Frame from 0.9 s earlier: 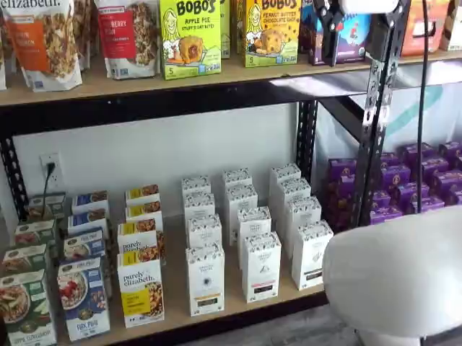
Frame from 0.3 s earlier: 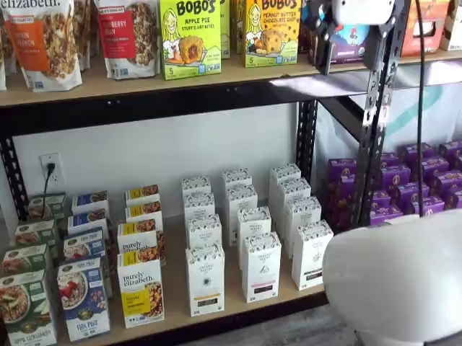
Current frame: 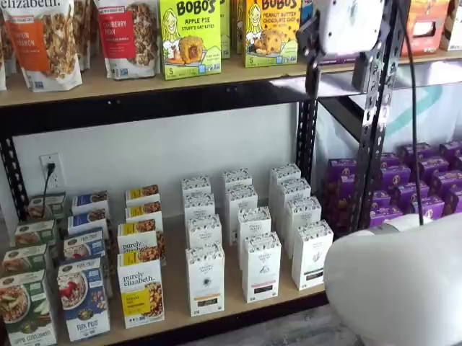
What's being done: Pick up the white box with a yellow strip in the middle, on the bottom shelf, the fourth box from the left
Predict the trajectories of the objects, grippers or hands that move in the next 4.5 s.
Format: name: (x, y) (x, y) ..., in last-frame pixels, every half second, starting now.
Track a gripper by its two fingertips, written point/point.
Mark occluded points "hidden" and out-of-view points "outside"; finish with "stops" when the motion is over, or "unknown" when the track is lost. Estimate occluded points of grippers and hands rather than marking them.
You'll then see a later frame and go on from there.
gripper: (313, 93)/(355, 89) (288, 130)/(328, 125) (269, 160)/(308, 153) (255, 188)/(292, 178) (236, 207)/(271, 198) (225, 229)/(258, 219) (221, 242)/(252, 234) (219, 249)/(248, 241) (212, 254)/(241, 246) (207, 256)/(234, 248)

